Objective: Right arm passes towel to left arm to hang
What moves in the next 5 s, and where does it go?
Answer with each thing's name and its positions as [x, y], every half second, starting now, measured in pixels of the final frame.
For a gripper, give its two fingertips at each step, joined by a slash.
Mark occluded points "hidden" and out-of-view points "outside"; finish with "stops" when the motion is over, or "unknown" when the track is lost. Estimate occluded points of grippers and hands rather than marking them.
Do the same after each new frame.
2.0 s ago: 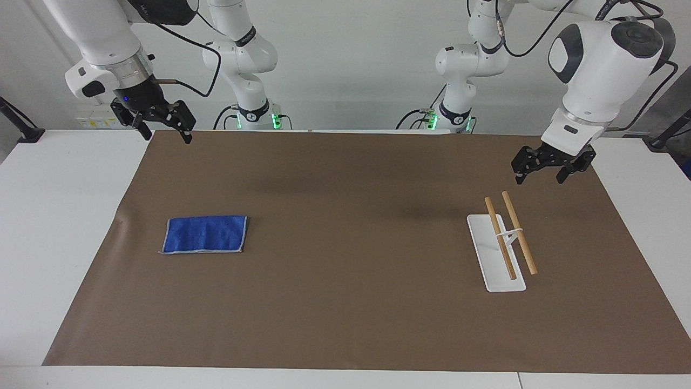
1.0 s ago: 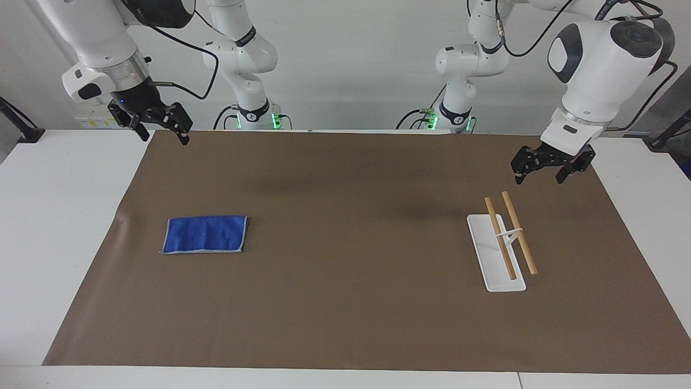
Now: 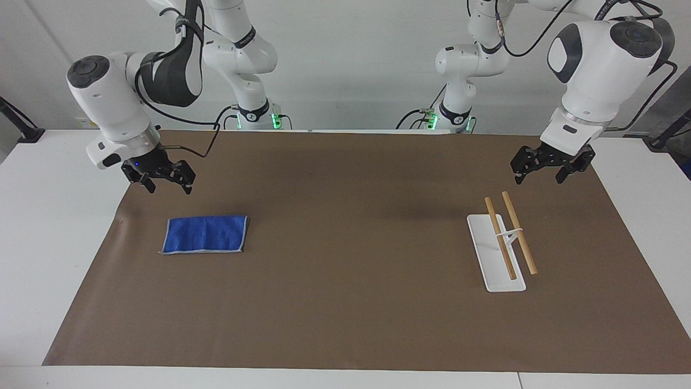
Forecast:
blue towel: [205, 234] [205, 234] [205, 234] [205, 235] [205, 236] [206, 238] [219, 235] [254, 215] [292, 199] [325, 182] [358, 165]
robot's left gripper: [520, 181]/[558, 180] [520, 181]/[558, 180] [520, 181]/[558, 180] [519, 181]/[557, 180] [519, 181]/[557, 180] [519, 181]/[557, 180] [519, 182]/[556, 180] [512, 194]/[542, 184] [482, 211]/[495, 195] [433, 206]/[431, 191] [387, 210]/[384, 196]
robot's right gripper: [154, 189]/[188, 190] [167, 221]/[199, 221] [179, 232]/[210, 232] [187, 237]/[217, 237] [196, 239]/[211, 238] [202, 239]/[204, 239] [212, 229]/[214, 229] [248, 209]/[249, 209] [287, 195]/[288, 195] [313, 180]/[313, 180] [350, 163]/[351, 163]

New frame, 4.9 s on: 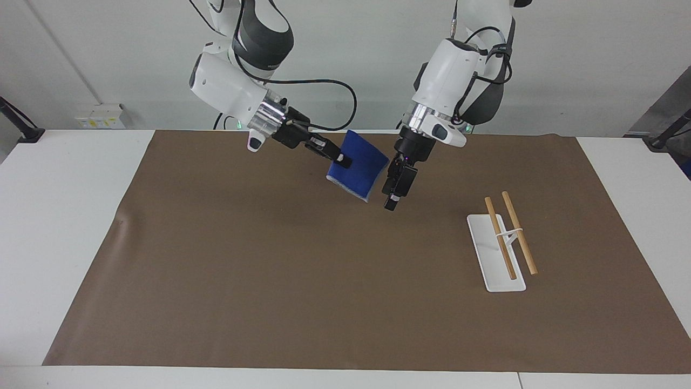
blue towel: [357, 165] [361, 163] [359, 164] [358, 164] [358, 164] [358, 164] [358, 164] [360, 166] [364, 171] [402, 191] [462, 212]
robot's left gripper: [389, 209]/[386, 194] [383, 213]/[381, 198] [396, 209]/[394, 191] [392, 183]/[393, 165] [381, 175]/[385, 157] [379, 174]/[383, 156] [380, 174]/[381, 163] [380, 169]/[380, 169] [386, 173]/[386, 173] [421, 189]/[421, 188] [480, 210]/[480, 209]
robot's right gripper: [348, 164]/[349, 164] [354, 161]/[354, 161] [350, 162]/[350, 163] [350, 162]/[350, 162] [350, 162]/[350, 162] [350, 162]/[350, 162] [350, 162]/[350, 162] [349, 161]/[350, 162] [347, 162]/[349, 163] [312, 168]/[329, 171] [255, 166]/[280, 172]

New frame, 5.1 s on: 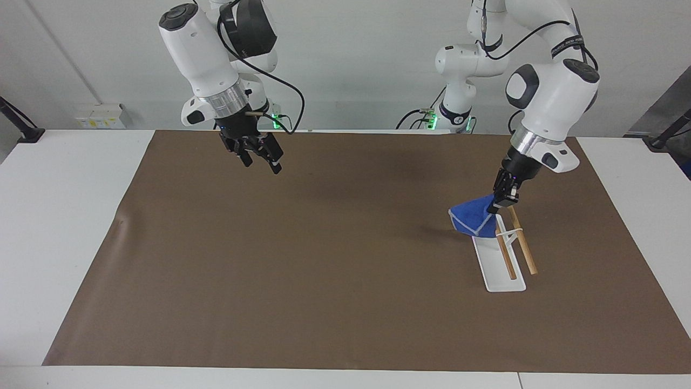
blue towel: [475, 216] [516, 238] [526, 245] [526, 246] [519, 248] [510, 253] stops
robot's left gripper: [492, 211]/[492, 211] [557, 226]/[556, 226] [569, 238]/[569, 238] [573, 238]/[573, 238] [564, 239]/[562, 236] [577, 241]/[570, 223] [596, 212]/[602, 194] [570, 167]/[592, 154] [527, 164]/[553, 156] [535, 160]/[566, 150] [520, 164]/[552, 156]
robot's right gripper: [250, 165]/[277, 171] [223, 164]/[256, 168] [195, 151]/[232, 156] [169, 146]/[207, 151] [167, 150]/[205, 155] [165, 150]/[203, 154] [163, 151]/[201, 155] [157, 148]/[195, 151] stops

